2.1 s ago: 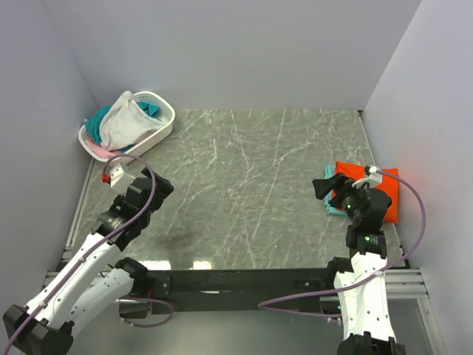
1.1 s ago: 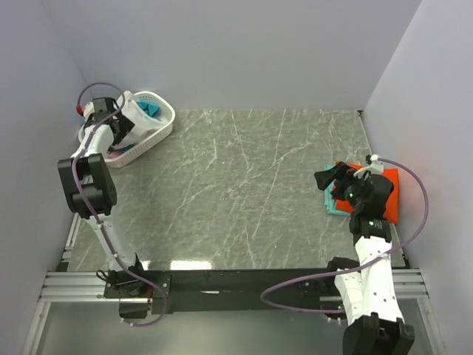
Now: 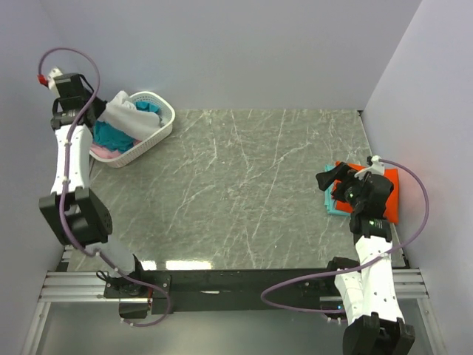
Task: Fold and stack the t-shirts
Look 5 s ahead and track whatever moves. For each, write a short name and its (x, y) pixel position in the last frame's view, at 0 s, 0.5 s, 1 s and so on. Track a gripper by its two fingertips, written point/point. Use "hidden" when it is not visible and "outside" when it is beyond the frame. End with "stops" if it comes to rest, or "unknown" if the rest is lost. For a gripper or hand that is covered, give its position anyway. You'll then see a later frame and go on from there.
white t-shirt: (132, 118) (150, 115) (221, 155) (243, 198) (242, 198) (242, 198) (242, 198) (245, 193) (256, 188) (269, 191) (268, 186)
robot's left gripper: (101, 104)/(101, 104) (129, 66)/(129, 66) (192, 98)/(193, 98) (174, 188)/(196, 176) (164, 213)/(185, 199) (164, 212)/(184, 198) (164, 213)/(184, 198) (167, 210)/(186, 196) (178, 210)/(197, 198) (212, 191)/(226, 185) (230, 172)/(230, 172)
robot's right gripper: (318, 174)/(336, 183) (323, 165)/(341, 175) (322, 167)/(341, 176) (289, 185)/(310, 189) (261, 222)/(281, 222) (262, 231)/(279, 230) (269, 228)/(270, 228) (270, 195)/(270, 195) (308, 148)/(308, 148) (315, 148)/(315, 148) (319, 149)/(319, 149)

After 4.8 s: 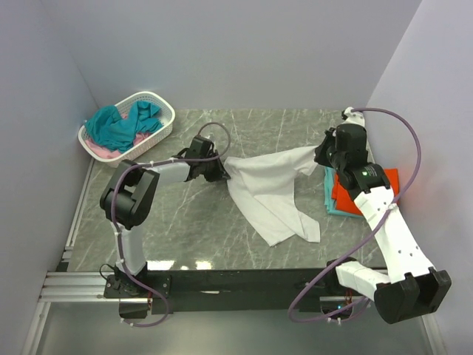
white t-shirt: (271, 190) (260, 178) (251, 167) (210, 187) (230, 186) (231, 186) (231, 186) (231, 186) (235, 183) (251, 173) (256, 181)
robot's left gripper: (229, 177)/(230, 177) (218, 150)/(218, 150) (178, 134)/(178, 134) (184, 113)/(184, 113) (205, 158)/(226, 153) (195, 194)/(219, 186) (187, 243)/(207, 233) (196, 241)/(204, 237) (202, 237)/(202, 237) (192, 165)/(192, 165) (153, 132)/(153, 132)
robot's right gripper: (318, 149)/(318, 149) (326, 148)/(326, 148) (356, 155)/(356, 155) (334, 157)/(334, 157) (311, 188)/(311, 188) (310, 181)/(310, 181) (307, 182)/(307, 182) (307, 183)/(307, 183) (306, 183)/(306, 183) (317, 150)/(317, 150) (349, 123)/(349, 123)

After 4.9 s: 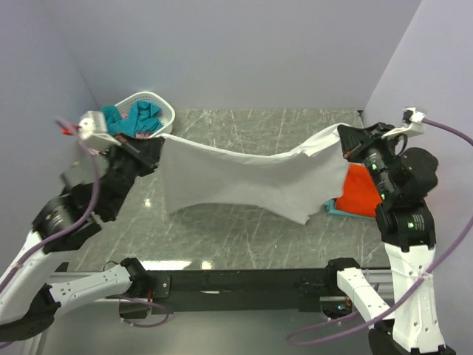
white t-shirt: (256, 178) (258, 192) (260, 202) (249, 200) (246, 192) (246, 193) (247, 198) (247, 201) stops
robot's left gripper: (163, 137)/(163, 137) (133, 126)/(133, 126) (122, 128)/(122, 128) (159, 133)/(159, 133) (183, 142)/(183, 142) (182, 145)/(182, 145) (180, 154)/(180, 154) (178, 159)/(178, 159) (173, 173)/(174, 171) (160, 172)/(180, 159) (177, 172)/(195, 160)
robot's right gripper: (341, 124)/(341, 124) (382, 134)/(382, 134) (395, 146)/(395, 146) (323, 114)/(323, 114) (293, 126)/(293, 126) (293, 134)/(293, 134) (298, 153)/(298, 153) (298, 173)/(298, 173) (297, 197)/(300, 198) (293, 190)/(310, 196) (288, 178)/(305, 186)

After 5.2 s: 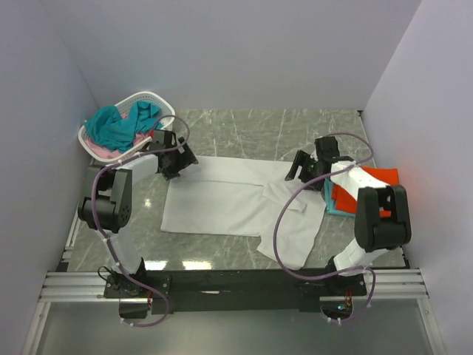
white t-shirt: (247, 203) (246, 193) (246, 188) stops
robot's left gripper: (179, 174)/(197, 162) (178, 165)/(195, 152) (175, 163)/(193, 150) (161, 190)/(180, 174) (159, 226)/(170, 213) (165, 222)/(169, 217) (166, 217)/(166, 217) (165, 219)/(165, 219) (164, 219)/(164, 219) (165, 217)/(165, 217) (165, 213)/(165, 213)
robot's right gripper: (286, 179)/(303, 187) (282, 167)/(298, 176) (281, 158)/(298, 167) (294, 167)/(313, 176) (296, 183)/(315, 192) (296, 187)/(315, 196) (284, 201)/(304, 205) (266, 244)/(287, 240) (276, 249)/(291, 246) (286, 242)/(286, 242) (285, 228)/(285, 228)

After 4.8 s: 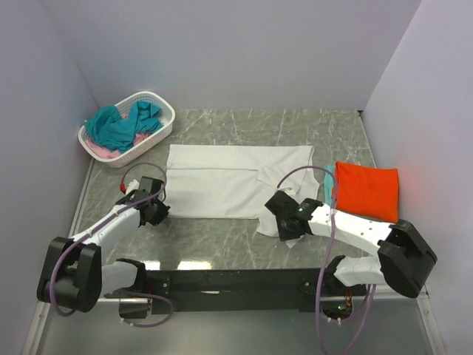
white t-shirt: (246, 188) (243, 179) (241, 173) (241, 171) (241, 170) (241, 170) (241, 170) (242, 167) (238, 180) (236, 189) (235, 190)
robot's left gripper: (165, 215)/(165, 215) (166, 198)/(166, 198) (167, 185)/(167, 185) (166, 175)/(166, 175) (169, 171)/(169, 171) (161, 172)/(179, 157) (176, 162)/(195, 149) (186, 170)/(204, 158) (211, 213)/(229, 202) (243, 233)/(264, 223) (229, 228)/(253, 220)
robot's right gripper: (286, 237)/(286, 237) (288, 197)/(288, 197) (288, 173)/(288, 173) (287, 161)/(287, 161) (286, 159)/(286, 159) (276, 153)/(292, 153) (271, 182)/(290, 186) (269, 178)/(287, 184) (259, 152)/(276, 159) (233, 149)/(250, 153) (247, 130)/(267, 134)

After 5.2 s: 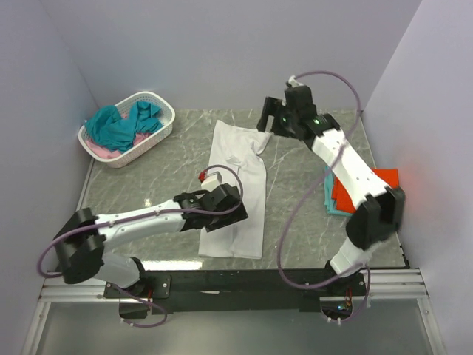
white t-shirt: (235, 190) (235, 190) (235, 190) (235, 190) (235, 191) (236, 196) (236, 194) (237, 184) (237, 177) (238, 174) (238, 172)
robot's left gripper: (222, 224)/(246, 215) (190, 251)/(212, 241) (198, 255)/(203, 252) (203, 253)/(203, 253) (205, 253)/(205, 253) (203, 259)/(203, 259) (205, 247)/(205, 247) (210, 219)/(210, 219) (210, 194)/(210, 194) (212, 178)/(212, 178) (214, 172)/(214, 172)
robot's right gripper: (258, 126)/(280, 131) (262, 199)/(282, 201) (255, 230)/(274, 229) (253, 259)/(270, 255) (256, 258)/(257, 258) (257, 267)/(257, 267) (254, 251)/(254, 251) (257, 226)/(257, 226) (259, 202)/(259, 202) (262, 187)/(262, 187) (262, 181)/(262, 181)

